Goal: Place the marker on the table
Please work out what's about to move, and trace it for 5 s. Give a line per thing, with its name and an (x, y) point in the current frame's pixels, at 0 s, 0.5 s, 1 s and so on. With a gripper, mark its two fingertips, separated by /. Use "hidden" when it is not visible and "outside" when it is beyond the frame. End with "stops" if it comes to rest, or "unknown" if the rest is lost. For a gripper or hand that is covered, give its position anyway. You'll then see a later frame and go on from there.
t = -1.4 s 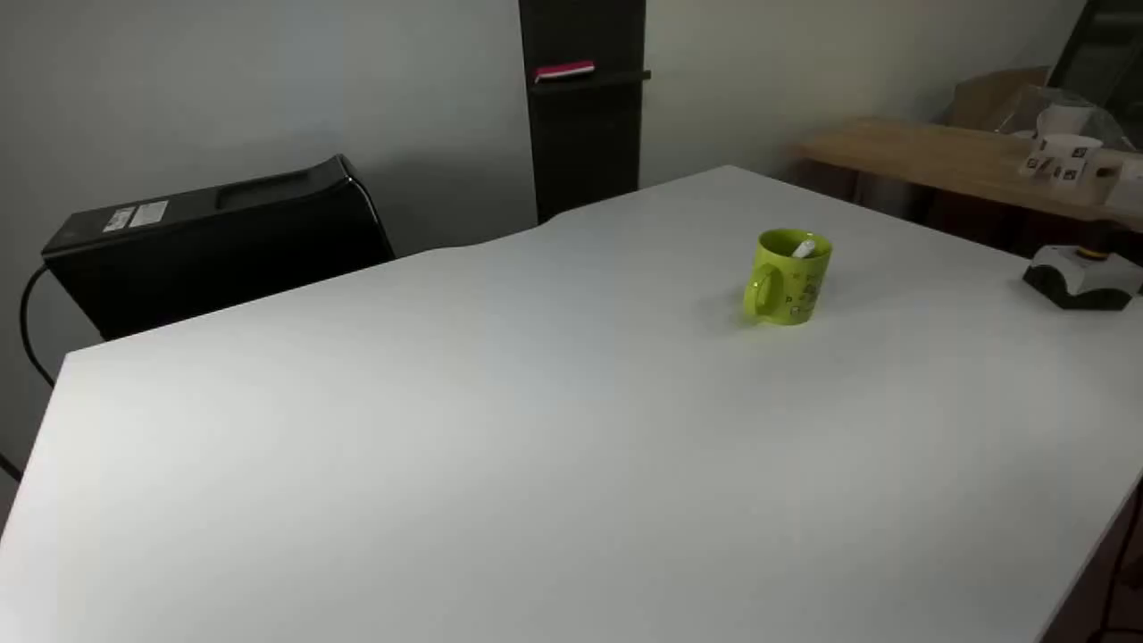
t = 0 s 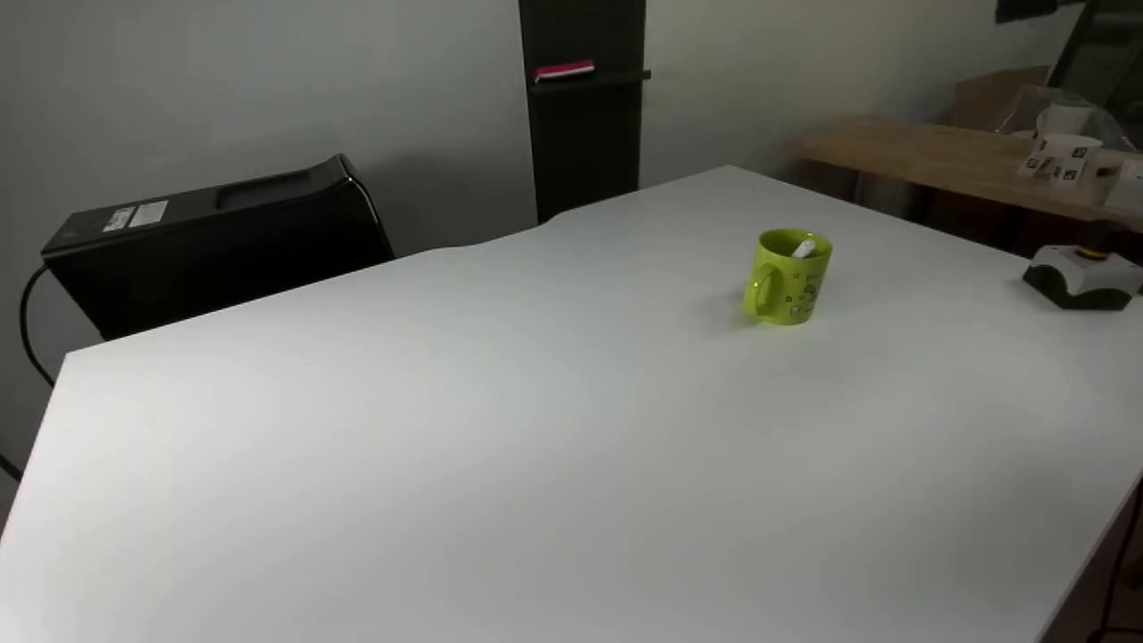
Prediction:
gripper: (1073, 1)/(1025, 17) (986, 65)/(937, 87) (975, 84)/(935, 106) (945, 100)/(904, 122) (888, 120)/(847, 144) (844, 147)/(804, 171) (834, 152)/(794, 175) (834, 152)/(794, 175) (833, 174)/(795, 200) (832, 208)/(795, 237) (839, 213)/(803, 246)

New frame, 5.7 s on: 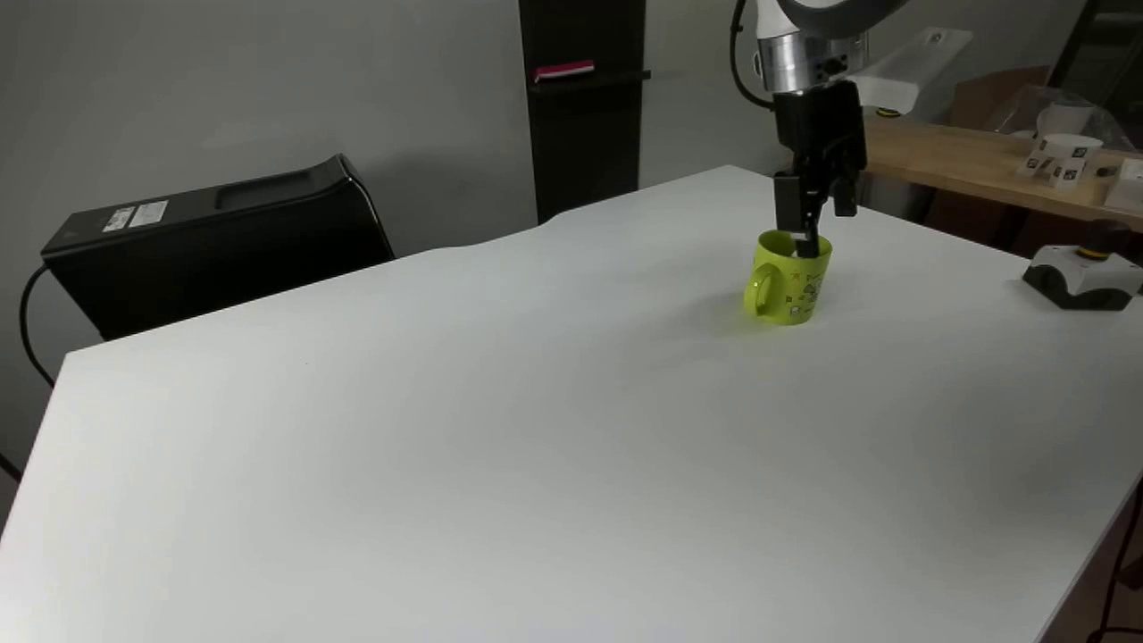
white marker with blue cap: (786, 273) (786, 273) (786, 273) (786, 273) (786, 273) (786, 273) (790, 271) (796, 266) (798, 255) (793, 224) (788, 196)
gripper: (844, 216)/(810, 255) (854, 220)/(823, 261) (851, 218)/(821, 261) (839, 219)/(807, 260) (836, 222)/(806, 264) (831, 216)/(800, 259) (823, 223)/(801, 256) (820, 238)/(813, 248) (826, 230)/(819, 238) (818, 201)/(811, 209) (813, 172)/(805, 180)

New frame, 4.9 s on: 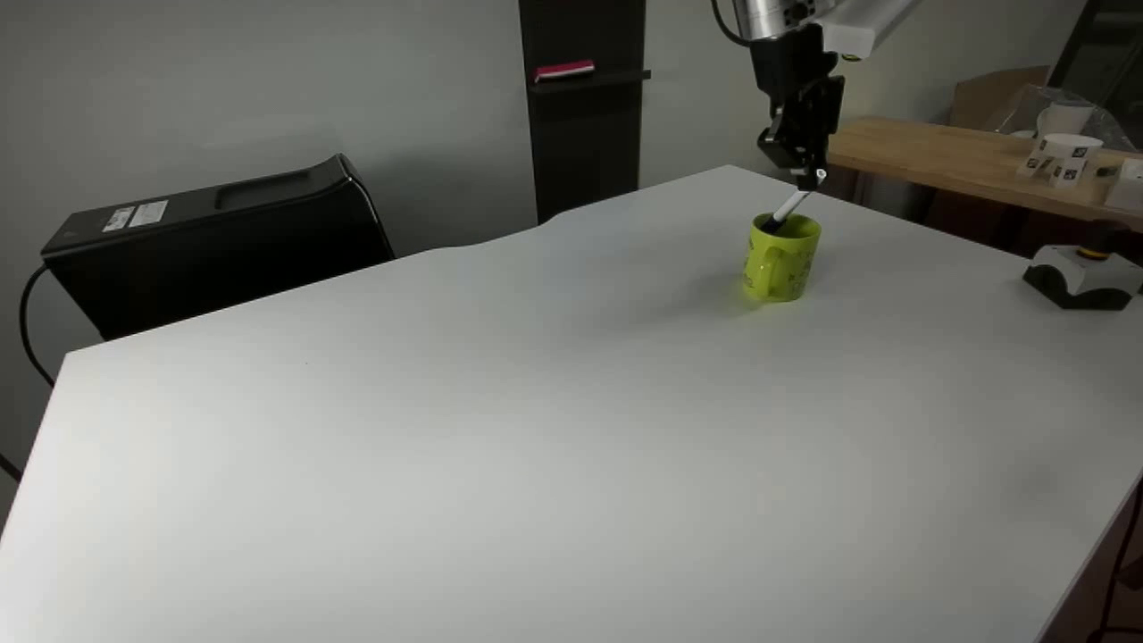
white marker with blue cap: (791, 202) (779, 180) (757, 180) (711, 221) (678, 274) (682, 305) (688, 321) (697, 333) stops
gripper: (815, 179)/(808, 188) (802, 152)/(794, 159) (780, 154)/(771, 161) (730, 197)/(723, 204) (704, 263)/(697, 271) (708, 284)/(702, 292) (718, 277)/(708, 293) (732, 263)/(707, 301) (751, 236)/(718, 280) (773, 237)/(724, 278) unknown

